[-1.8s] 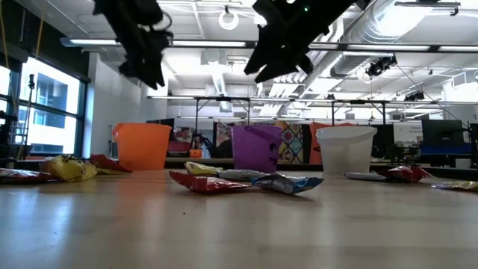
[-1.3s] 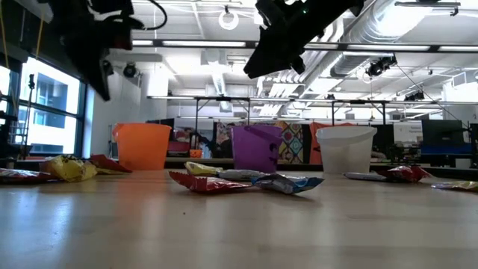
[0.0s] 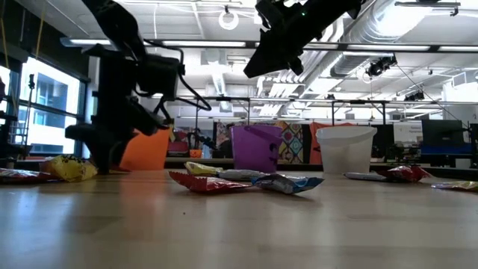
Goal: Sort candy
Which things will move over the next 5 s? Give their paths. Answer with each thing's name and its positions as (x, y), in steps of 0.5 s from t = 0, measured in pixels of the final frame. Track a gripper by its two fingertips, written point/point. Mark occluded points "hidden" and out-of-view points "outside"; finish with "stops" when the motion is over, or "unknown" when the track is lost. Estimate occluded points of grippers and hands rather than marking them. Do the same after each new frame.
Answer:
red candy packet: (109, 164) (112, 159) (120, 153) (122, 162) (133, 163) (132, 164) (132, 163) (131, 161) hidden hidden hidden
flat yellow candy packet: (104, 171) (108, 166) (116, 161) (119, 167) (131, 168) (133, 171) (132, 171) stops
robot's left gripper: (114, 168)/(106, 173) (137, 142)/(136, 143) (126, 152)/(125, 153) (124, 159)/(124, 159) (148, 127)/(148, 127) (142, 130)/(141, 129) (133, 162)/(132, 167) (134, 164)/(134, 164) (211, 100)/(211, 100) (254, 106)/(254, 106) (254, 130)/(254, 130)
robot's right gripper: (246, 72)/(248, 75) (246, 69)/(248, 71) (248, 67)/(250, 69) (248, 67)/(250, 69) (248, 67)/(250, 69) (252, 64)/(254, 67) (252, 64)/(254, 67) (252, 64)/(254, 67) (253, 62)/(255, 64) (261, 49)/(263, 52) (262, 48)/(264, 51)

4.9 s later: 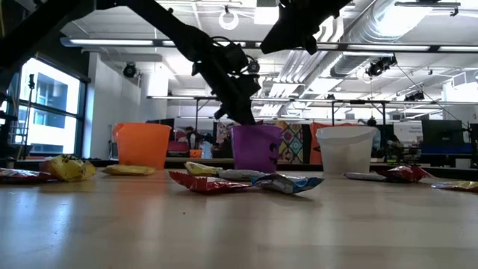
robot's left gripper: (254, 128)/(254, 128) (252, 129)/(255, 128) (250, 104)/(251, 103) (269, 99)/(269, 99) (218, 88)/(218, 88) (174, 89)/(174, 89) (164, 90)/(164, 90) stops
robot's right gripper: (262, 48)/(264, 51) (262, 48)/(264, 51) (262, 48)/(264, 51) (262, 45)/(263, 47) (333, 69)/(334, 72) (390, 128)/(399, 134) outside outside outside outside outside

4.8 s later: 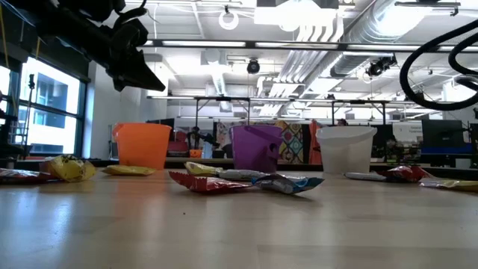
silver and blue candy bar: hidden (465, 196) (465, 196) (465, 196) (467, 189) (470, 188) (461, 191) (446, 191) (431, 191) (424, 191) (418, 191)
robot's left gripper: (165, 89)/(165, 89) (165, 89)/(165, 89) (166, 110)/(166, 110) (184, 103)/(184, 103) (232, 98)/(233, 97) (300, 122)/(309, 103) (345, 129)/(359, 107) (369, 180)/(388, 159) (370, 179)/(388, 160) (362, 186)/(380, 169) (362, 183)/(379, 165)
robot's right gripper: outside outside outside outside outside outside outside outside outside (476, 209)/(476, 209) (476, 198)/(476, 198)

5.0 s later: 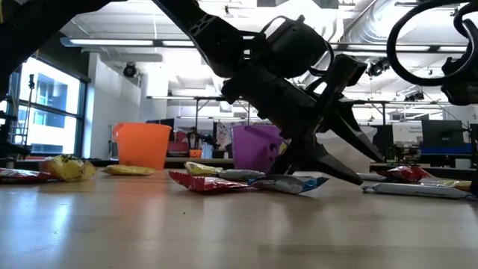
silver and blue candy bar: (418, 191) (416, 191) (416, 191) (417, 186) (410, 176) (400, 170) (379, 169) (316, 129) (229, 85) (163, 84) (140, 112)
robot's left gripper: (362, 183)/(379, 165) (360, 182)/(377, 165) (360, 183)/(376, 165) (360, 182)/(376, 165) (373, 176)/(387, 157) (387, 162)/(388, 161) (363, 162)/(364, 162) (311, 120)/(311, 120) (221, 77)/(221, 77) (148, 76)/(148, 76) (143, 112)/(143, 112)
robot's right gripper: (476, 198)/(476, 198) (465, 183)/(465, 183) (465, 180)/(465, 180) (467, 210)/(467, 210) (445, 207)/(445, 207) (442, 206)/(442, 206) (425, 193)/(425, 193) (392, 176)/(392, 177) (346, 164)/(346, 164) (325, 161)/(325, 161) (319, 160)/(319, 160)

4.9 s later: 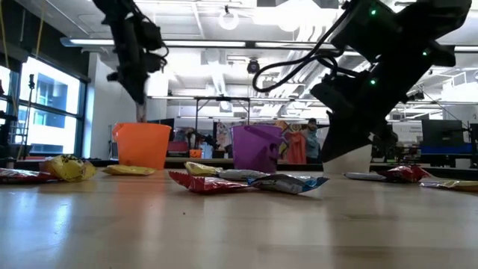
puffy yellow candy packet: (69, 169) (69, 169) (69, 169) (69, 169) (69, 169) (69, 169) (98, 153) (146, 127) (194, 100) (225, 74) (233, 63)
robot's left gripper: (140, 104)/(140, 104) (137, 130)/(139, 130) (143, 95)/(148, 94) (114, 80)/(116, 75) (95, 103)/(92, 93) (81, 145)/(67, 140) (74, 170)/(66, 170) (136, 117)/(136, 117) (207, 77)/(207, 77) (226, 63)/(226, 63) (234, 52)/(234, 52)
robot's right gripper: (320, 160)/(320, 160) (317, 166)/(317, 166) (301, 157)/(301, 157) (293, 152)/(293, 152) (293, 153)/(293, 153) (293, 154)/(293, 154) (294, 154)/(294, 154) (271, 127)/(271, 127) (243, 72)/(244, 75) (235, 51)/(242, 59) (238, 53)/(240, 55)

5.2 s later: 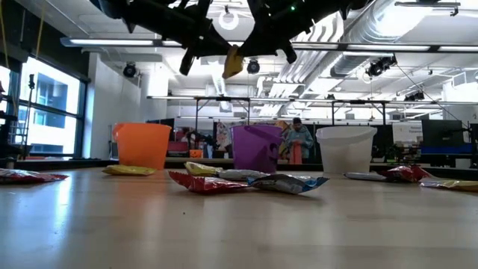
puffy yellow candy packet: (233, 62) (234, 63) (284, 83) hidden hidden hidden hidden hidden hidden hidden hidden
small silver candy bar: (243, 175) (243, 175) (243, 175) (243, 175) (243, 175) (243, 175) (243, 175) (244, 175) (246, 174) (232, 148) (211, 113)
robot's left gripper: (235, 51)/(235, 51) (230, 46)/(233, 39) (210, 60)/(213, 53) (199, 73)/(203, 66) (186, 91)/(190, 85) (182, 119)/(183, 115) (213, 130)/(213, 128) (231, 167)/(229, 164) (232, 180)/(233, 181) (220, 160)/(220, 160) (172, 101)/(173, 101)
robot's right gripper: (240, 54)/(240, 54) (241, 55)/(241, 55) (282, 76)/(282, 76) (339, 108)/(339, 108) (344, 129)/(347, 128) (326, 91)/(334, 92) (329, 85)/(331, 86) (333, 83)/(334, 84) (333, 83)/(334, 84) (332, 82)/(333, 83) (319, 71)/(321, 72)

